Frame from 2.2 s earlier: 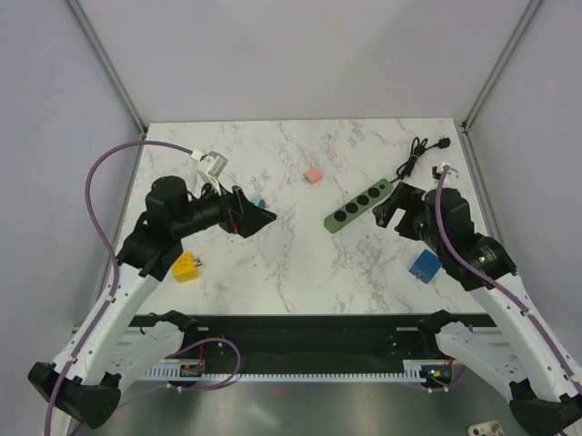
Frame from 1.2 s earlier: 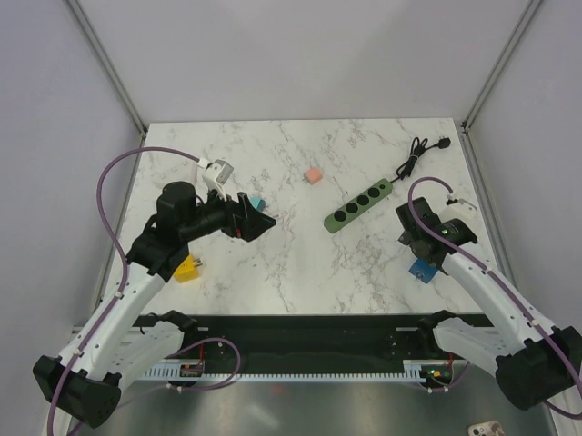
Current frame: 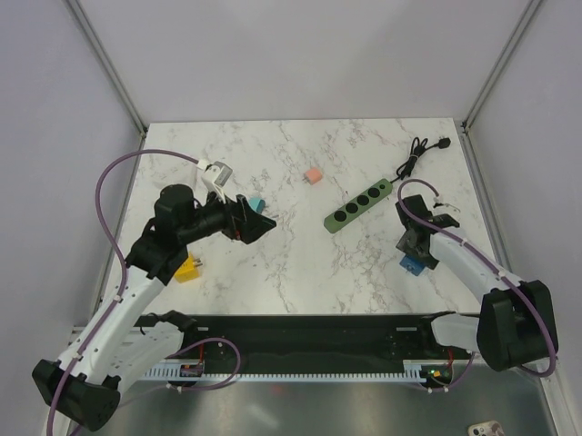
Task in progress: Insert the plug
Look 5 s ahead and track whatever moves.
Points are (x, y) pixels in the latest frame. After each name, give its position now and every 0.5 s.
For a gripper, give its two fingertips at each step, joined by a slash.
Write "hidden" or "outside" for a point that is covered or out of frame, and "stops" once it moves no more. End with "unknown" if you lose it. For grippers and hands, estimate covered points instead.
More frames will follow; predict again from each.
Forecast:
blue cube plug adapter: (415, 261) (371, 240) (350, 215) (354, 213) (358, 218) stops
robot's left gripper: (255, 211)/(275, 221) (259, 215)/(278, 223) (287, 212)/(294, 217) (325, 215)/(326, 228) (340, 218)/(340, 232) (342, 218)/(342, 232) (342, 218)/(343, 232) (343, 219)/(344, 233) (350, 215)/(352, 228) stops
robot's right gripper: (409, 252)/(429, 263) (367, 243)/(383, 253) (355, 209)/(361, 210) (365, 217)/(364, 211) (366, 220)/(364, 213) stops

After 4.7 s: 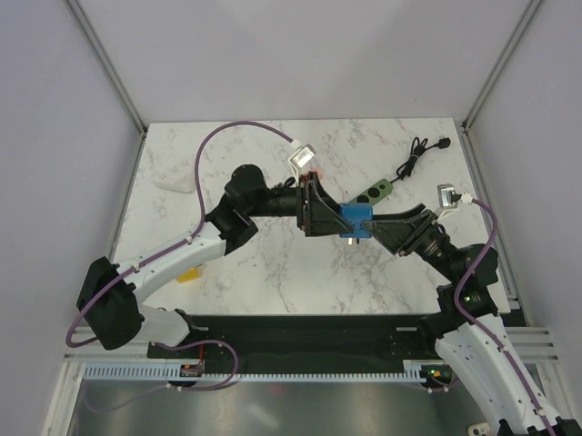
blue cube plug adapter: (356, 221) (357, 220) (348, 241) (335, 262) (331, 270) (330, 271) (336, 254) (347, 215) (368, 196) (373, 191) (376, 190)
robot's left gripper: (352, 217)/(353, 228) (353, 222)/(354, 228) (343, 238)/(346, 247) (327, 263)/(326, 274) (326, 269)/(325, 279) (328, 270)/(325, 280) (328, 266)/(326, 281) (310, 232)/(327, 249) (277, 217)/(302, 234) (273, 220)/(298, 237) (272, 220)/(297, 237)
robot's right gripper: (363, 221)/(364, 216) (364, 220)/(365, 215) (355, 224)/(366, 213) (347, 253)/(353, 239) (338, 264)/(339, 250) (330, 274)/(332, 264) (327, 269)/(332, 259) (337, 215)/(356, 205) (370, 200)/(388, 189) (369, 191)/(385, 180) (370, 193)/(384, 181)

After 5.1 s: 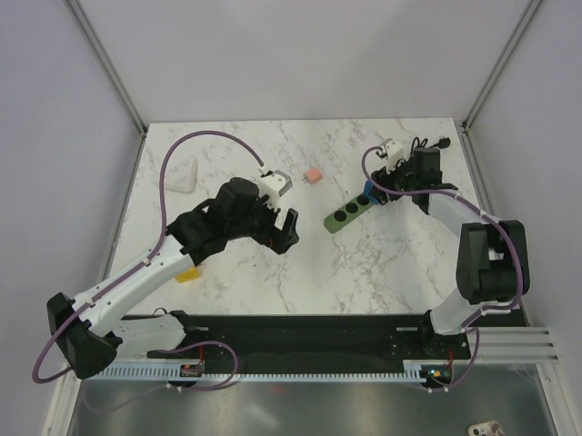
robot's right gripper: (370, 193)/(385, 181) (370, 190)/(384, 178) (370, 187)/(383, 176) (370, 188)/(385, 177) (371, 191)/(386, 182) (370, 191)/(386, 181) (372, 193)/(391, 183) (377, 176)/(396, 167) (388, 162)/(388, 162) (382, 178)/(382, 178) (380, 177)/(380, 177)

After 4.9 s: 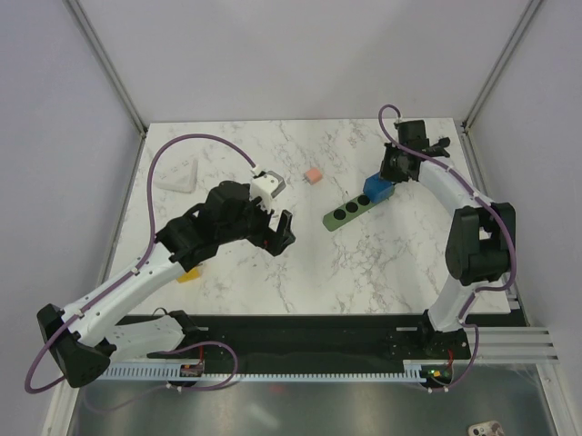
small teal plug: hidden hidden hidden (256, 205) (256, 205) (256, 205) (257, 204) (269, 207) (297, 220) (316, 240) (322, 251)
robot's left gripper: (269, 219)/(294, 237) (267, 217)/(293, 234) (254, 207)/(283, 204) (242, 206)/(262, 186) (245, 214)/(263, 198) (247, 213)/(263, 198) (250, 212)/(260, 203) (260, 198)/(275, 198) (294, 217)/(305, 227) (313, 236)/(320, 249) (318, 243)/(325, 258)
robot's right gripper: (381, 178)/(381, 178) (366, 189)/(385, 192) (360, 214)/(385, 214) (360, 213)/(384, 214) (360, 213)/(384, 214) (360, 212)/(384, 213) (360, 214)/(384, 215) (354, 216)/(375, 221) (349, 211)/(365, 214) (332, 225)/(342, 228) (316, 243)/(325, 244)

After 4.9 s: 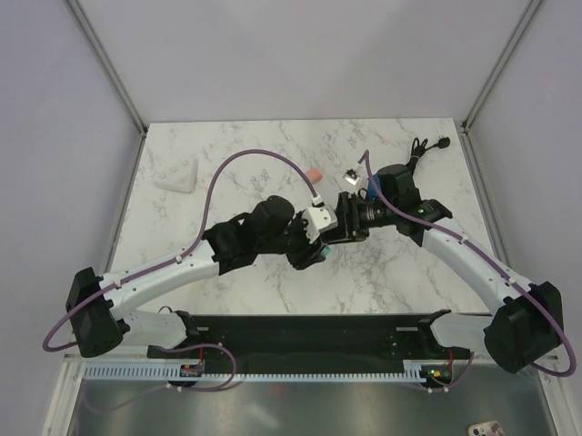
small teal plug: (322, 250) (324, 256) (326, 252) (334, 213) (344, 199) (343, 198) (345, 195) (348, 196) (350, 199) stops
robot's left gripper: (318, 243)/(325, 257) (320, 248)/(326, 263) (316, 236)/(328, 265) (298, 216)/(317, 247) (250, 200)/(279, 211) (245, 207)/(274, 218) stops
robot's right gripper: (318, 240)/(326, 241) (320, 255)/(323, 255) (319, 250)/(324, 250) (335, 211)/(342, 211) (342, 194)/(350, 196) (343, 191)/(350, 196) (345, 188)/(352, 193) (350, 194)/(355, 199) (352, 196)/(357, 201) stops

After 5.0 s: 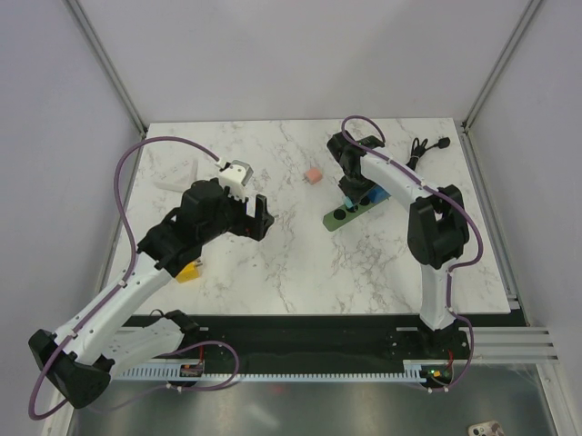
robot's right gripper: (351, 198)/(356, 203) (351, 198)/(356, 203) (351, 200)/(356, 205) (351, 202)/(356, 207) (351, 202)/(356, 207) (352, 202)/(357, 207) (352, 199)/(357, 205) (353, 199)/(366, 212) (364, 191)/(373, 200) (362, 197)/(362, 197) (356, 197)/(356, 197)

